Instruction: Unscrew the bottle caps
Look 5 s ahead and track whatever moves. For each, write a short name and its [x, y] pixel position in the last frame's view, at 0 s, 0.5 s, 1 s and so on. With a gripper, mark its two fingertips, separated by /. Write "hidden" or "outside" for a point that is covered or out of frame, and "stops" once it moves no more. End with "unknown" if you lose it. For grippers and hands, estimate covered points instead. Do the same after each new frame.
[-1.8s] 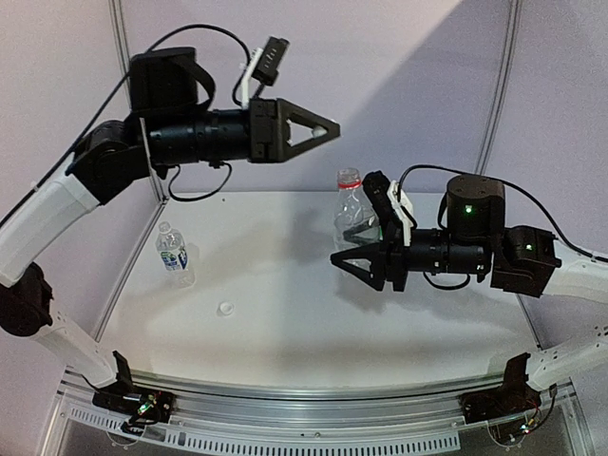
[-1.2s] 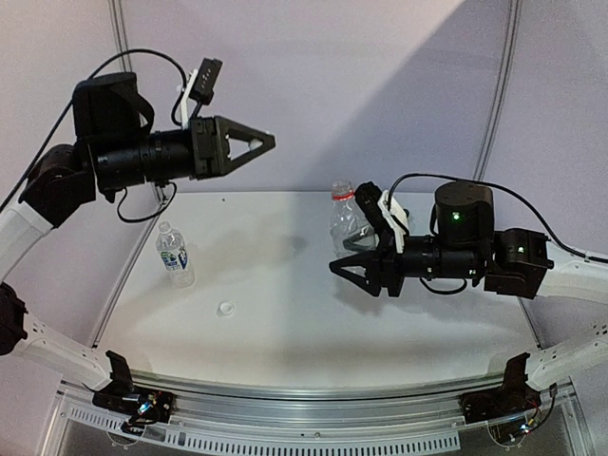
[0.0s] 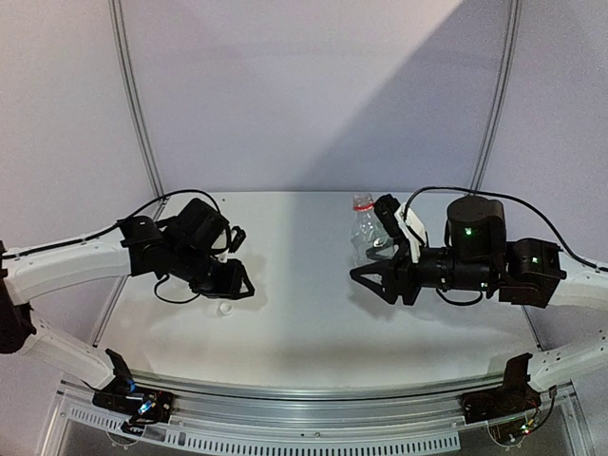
clear bottle with red neck ring: [371, 238] [373, 239] [375, 241] [375, 244] [375, 246] [375, 249] [365, 252] stops
robot's left gripper: [242, 292]/[253, 293] [244, 305]/[255, 306] [239, 311]/[250, 313] [237, 309]/[253, 313] [243, 281]/[265, 284] [236, 247]/[258, 248] [263, 231]/[280, 234] [301, 227]/[322, 236] [331, 213]/[349, 223] [346, 215]/[358, 225] [352, 210]/[362, 222]
robot's right gripper: [352, 273]/[367, 253] [355, 273]/[371, 254] [357, 275]/[372, 257] [358, 279]/[373, 260] [358, 280]/[373, 260] [359, 283]/[373, 263] [350, 286]/[364, 266] [343, 288]/[356, 268] [342, 289]/[353, 269] [342, 287]/[350, 266] [340, 290]/[347, 269]

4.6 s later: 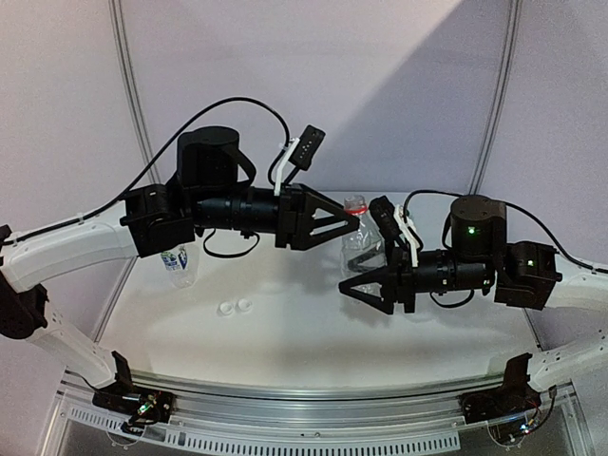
clear bottle with red neck ring: [363, 248] [362, 249] [361, 250] [354, 250] [340, 252] [325, 253] [294, 251] [261, 249] [228, 247] [225, 254] [223, 256]
robot's left gripper: [349, 214]/[358, 223] [353, 210]/[362, 221] [358, 206]/[364, 213] [360, 207]/[364, 212] [356, 210]/[362, 215] [328, 206]/[336, 212] [272, 202]/[284, 206] [234, 202]/[247, 204] [221, 220]/[233, 221] [220, 229]/[230, 229] [213, 232]/[229, 231]
robot's right gripper: [341, 287]/[348, 267] [340, 291]/[347, 269] [340, 292]/[346, 271] [340, 291]/[346, 270] [339, 294]/[353, 259] [350, 285]/[370, 253] [366, 264]/[397, 239] [363, 264]/[396, 241] [363, 263]/[397, 241] [357, 270]/[391, 246] [355, 270]/[389, 246]

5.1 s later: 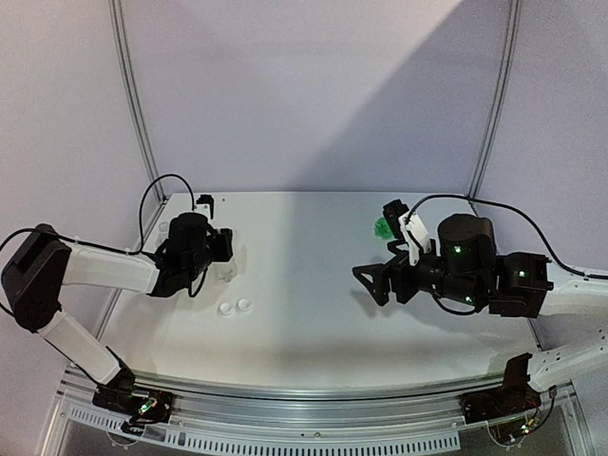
robot's left gripper: [212, 233]/[230, 232] [201, 225]/[233, 225] [183, 205]/[221, 204] [165, 194]/[201, 188] [155, 187]/[184, 178] [176, 198]/[208, 188] [208, 196]/[243, 190] [245, 218]/[281, 216] [266, 225]/[302, 226] [275, 223]/[312, 226] [277, 225]/[314, 228]
robot's right gripper: [355, 270]/[388, 246] [352, 269]/[386, 245] [352, 264]/[388, 242] [352, 245]/[392, 231] [358, 232]/[399, 224] [397, 208]/[435, 222] [401, 198]/[433, 218] [386, 205]/[414, 226] [381, 214]/[405, 235] [380, 215]/[400, 234] [381, 220]/[395, 233]

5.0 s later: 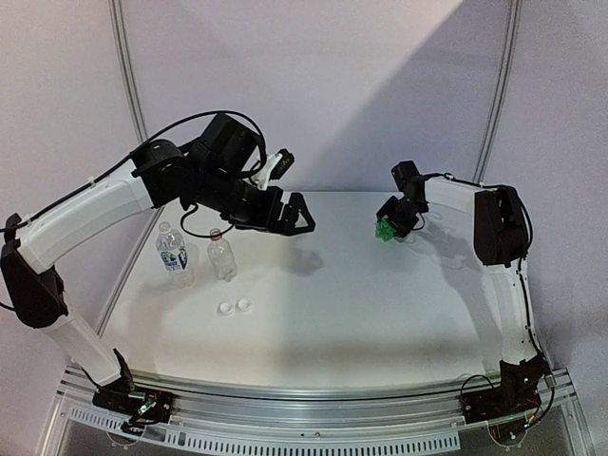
green plastic bottle: [391, 224] [394, 209] [394, 189] [386, 195] [381, 191] [375, 200] [368, 208] [362, 215] [357, 220] [341, 227] [327, 232]
robot's left gripper: [277, 225]/[314, 228] [258, 230]/[295, 232] [250, 224]/[285, 222] [268, 205]/[295, 199] [316, 176]/[335, 165] [337, 167]/[353, 155] [345, 169]/[358, 159] [349, 172]/[357, 165] [349, 180]/[354, 176] [333, 185]/[339, 181] [306, 193]/[310, 190]
robot's right gripper: [381, 220]/[395, 233] [384, 208]/[398, 221] [384, 189]/[397, 201] [380, 208]/[387, 213] [380, 214]/[381, 209] [374, 227]/[373, 218] [369, 234]/[369, 225] [363, 242]/[363, 233] [359, 245]/[360, 236] [349, 244]/[356, 230] [340, 234]/[355, 212]

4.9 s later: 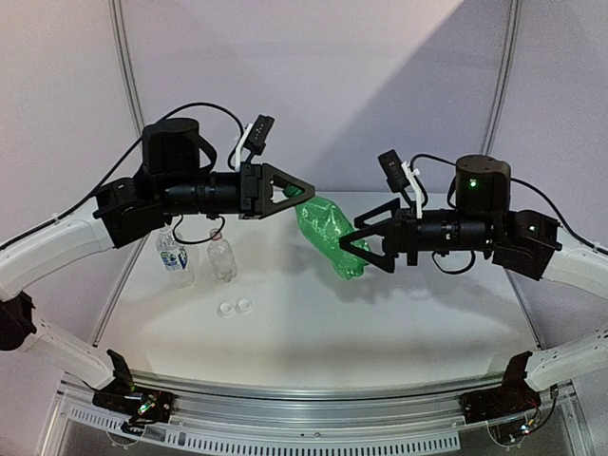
green plastic bottle: [328, 233] [322, 229] [313, 226] [313, 222] [313, 222] [313, 222] [312, 223] [311, 223] [312, 227] [314, 221] [315, 221]
robot's left gripper: [308, 195]/[313, 192] [300, 191]/[305, 188] [295, 194]/[301, 190] [294, 187]/[300, 184] [293, 187]/[299, 184] [293, 187]/[299, 184] [293, 188]/[298, 185] [263, 187]/[279, 176] [254, 164]/[260, 157] [273, 171]/[279, 165] [286, 172]/[289, 170]
robot's right gripper: [342, 243]/[355, 223] [322, 230]/[342, 206] [309, 254]/[322, 228] [309, 258]/[320, 234] [308, 260]/[320, 234] [306, 254]/[319, 229] [307, 251]/[317, 232] stops

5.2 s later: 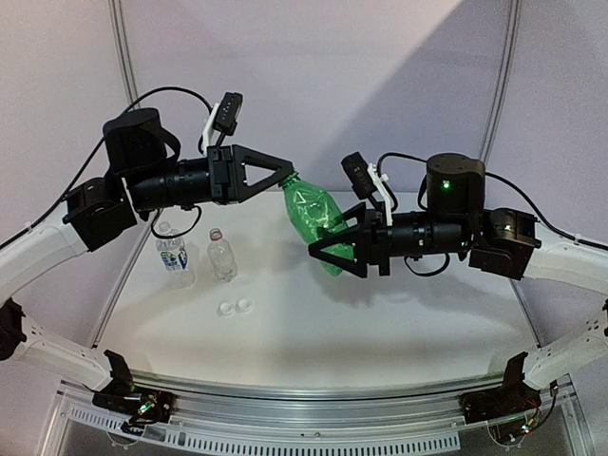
green plastic bottle: [315, 221] [314, 226] [318, 229] [320, 231] [319, 233] [321, 233] [322, 232] [324, 215] [332, 209] [341, 216] [335, 233]
robot's left gripper: [288, 171]/[291, 168] [282, 184]/[290, 177] [261, 199]/[283, 177] [244, 179]/[257, 164] [261, 167]/[260, 164] [288, 168]/[286, 167] [298, 170]/[298, 170] [303, 156]/[311, 149] [296, 179]/[320, 164] [266, 170]/[289, 152] [284, 175]/[287, 172]
robot's right gripper: [311, 250]/[318, 233] [305, 247]/[323, 229] [314, 262]/[332, 244] [316, 255]/[332, 238] [312, 265]/[319, 246] [313, 266]/[318, 248] [315, 264]/[321, 246] [314, 228]/[334, 213] [322, 241]/[343, 225] [334, 244]/[353, 228] [324, 265]/[331, 245]

